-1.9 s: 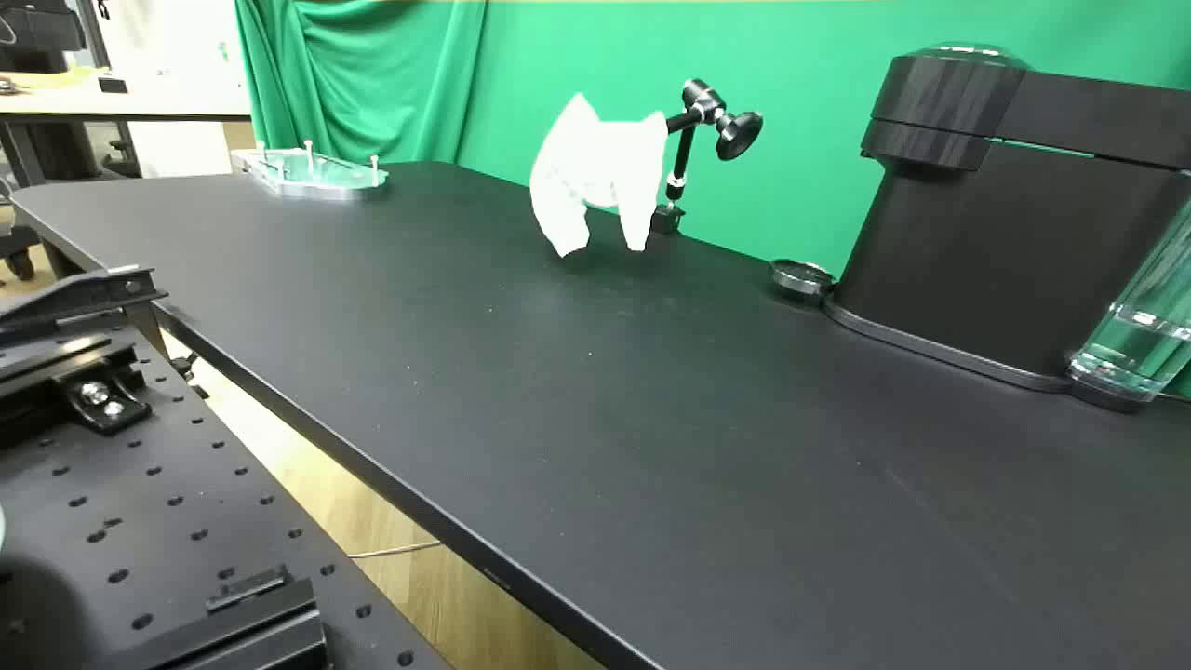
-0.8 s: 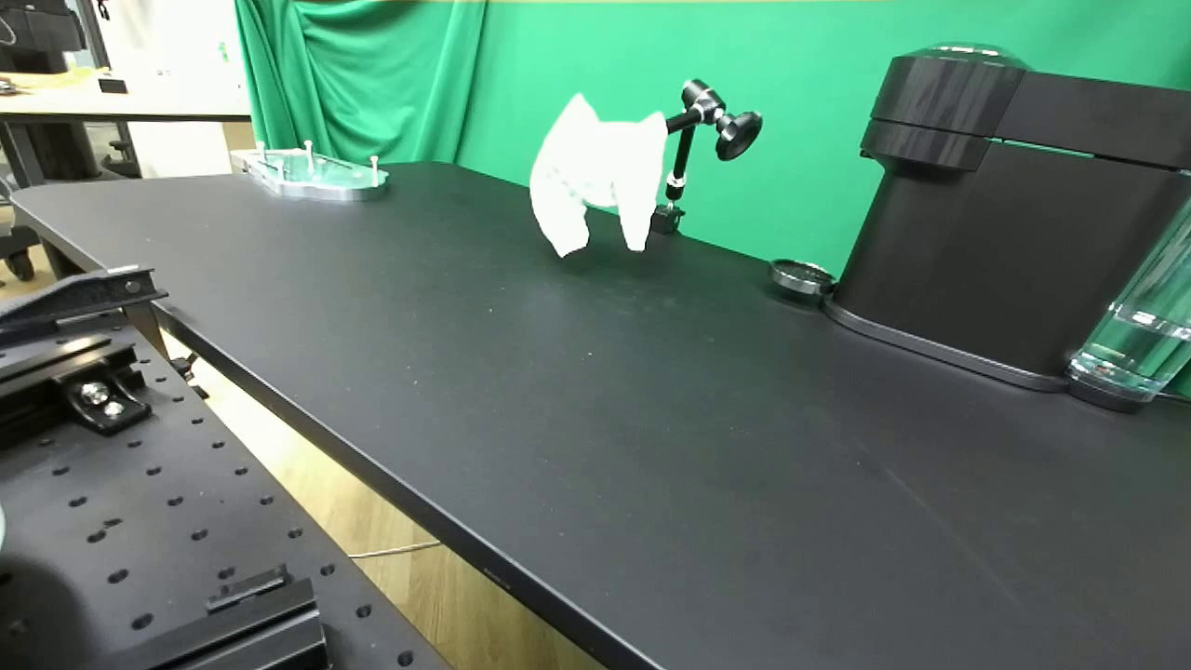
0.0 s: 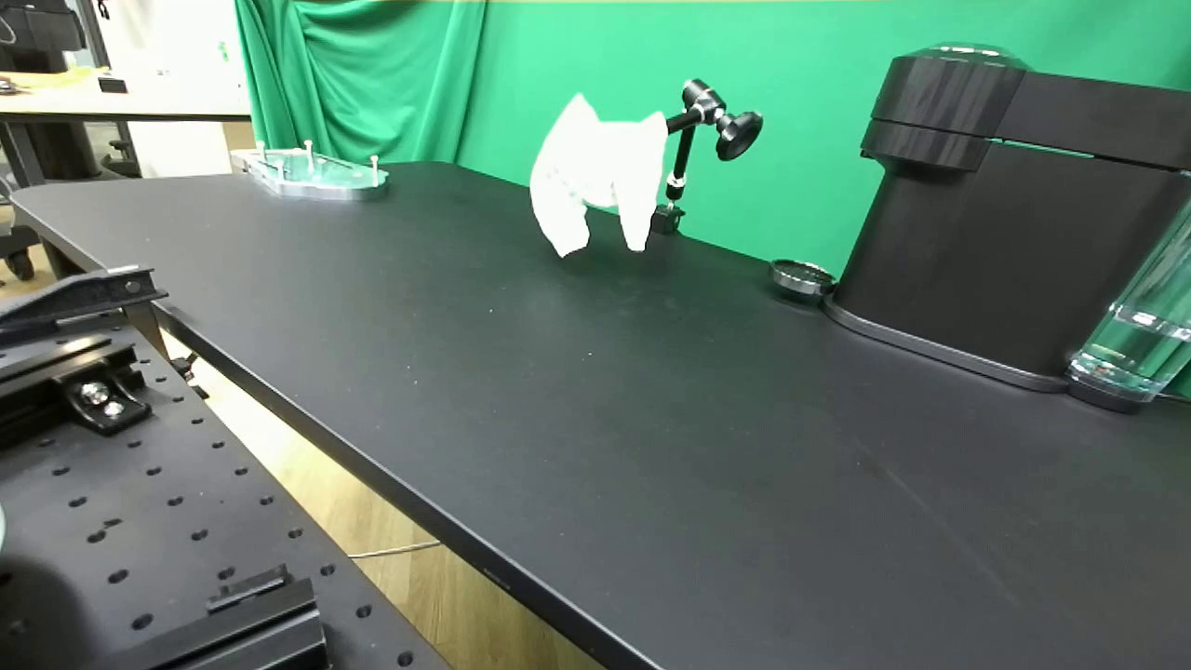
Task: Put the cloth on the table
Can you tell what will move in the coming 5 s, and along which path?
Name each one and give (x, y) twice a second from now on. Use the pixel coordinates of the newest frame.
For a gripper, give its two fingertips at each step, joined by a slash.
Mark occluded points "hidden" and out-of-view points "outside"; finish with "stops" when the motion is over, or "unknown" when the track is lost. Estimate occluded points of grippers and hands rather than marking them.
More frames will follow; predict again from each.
white cloth: (595, 171) (595, 171) (595, 171) (595, 171) (595, 171) (595, 171) (595, 171) (594, 173) (594, 175) (594, 162) (615, 134)
gripper: outside (605, 30)/(513, 32) (576, 89)/(489, 87) (568, 108)/(479, 103) (574, 106)/(486, 103) (612, 99)/(530, 106) (633, 112)/(576, 118) (589, 155)/(574, 156) (583, 158)/(582, 158) (592, 142)/(591, 142) (645, 64)/(644, 64)

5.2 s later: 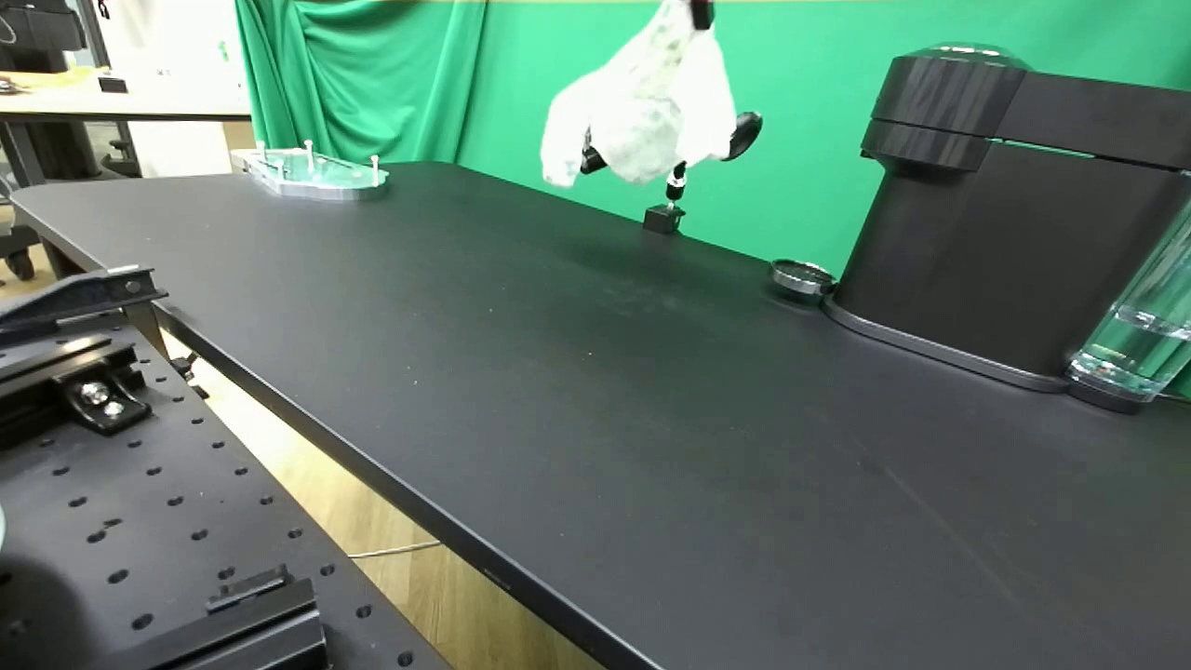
white cloth: (646, 106) (667, 161) (645, 197) (601, 217) (570, 236) (552, 240) (554, 237) (595, 153) (671, 84) (742, 58) (739, 163)
gripper: (708, 22)/(707, 22) (761, 18)/(760, 18) (682, 69)/(680, 69) (574, 136)/(573, 136) (515, 207)/(514, 207) (457, 260)/(456, 259) (477, 227)/(476, 227) (617, 35)/(616, 35) outside outside outside

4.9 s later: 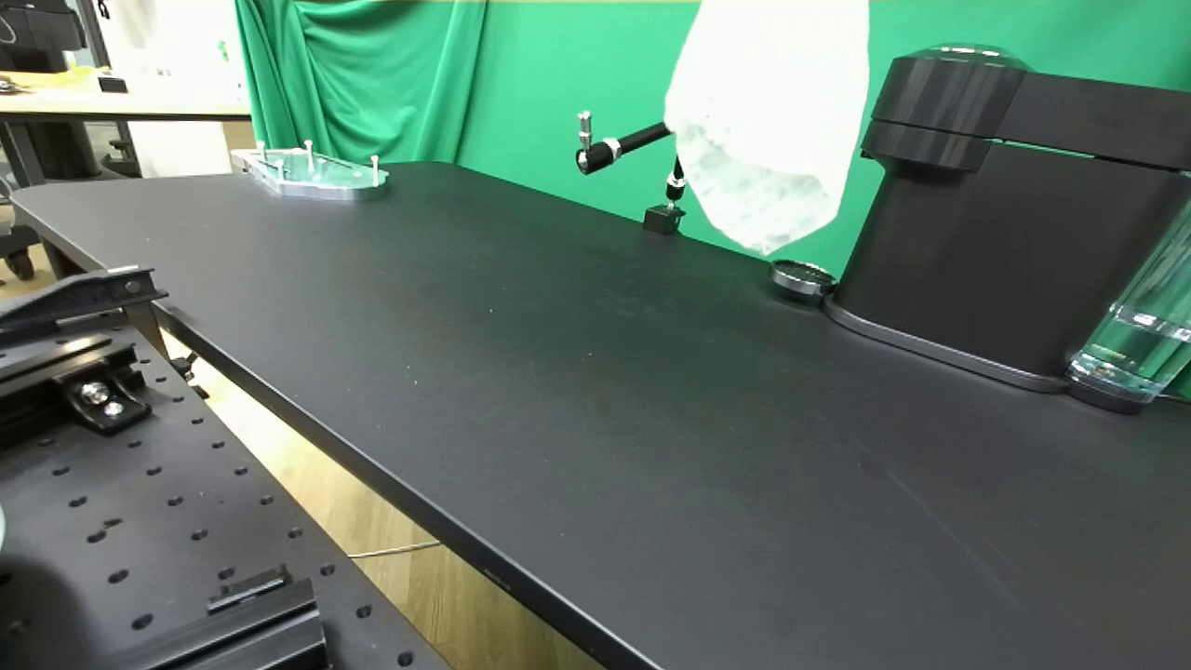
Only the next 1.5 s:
white cloth: (770, 102) (678, 288) (679, 309) (679, 309)
gripper: outside outside (703, 98)/(625, 92) (637, 130)/(553, 105)

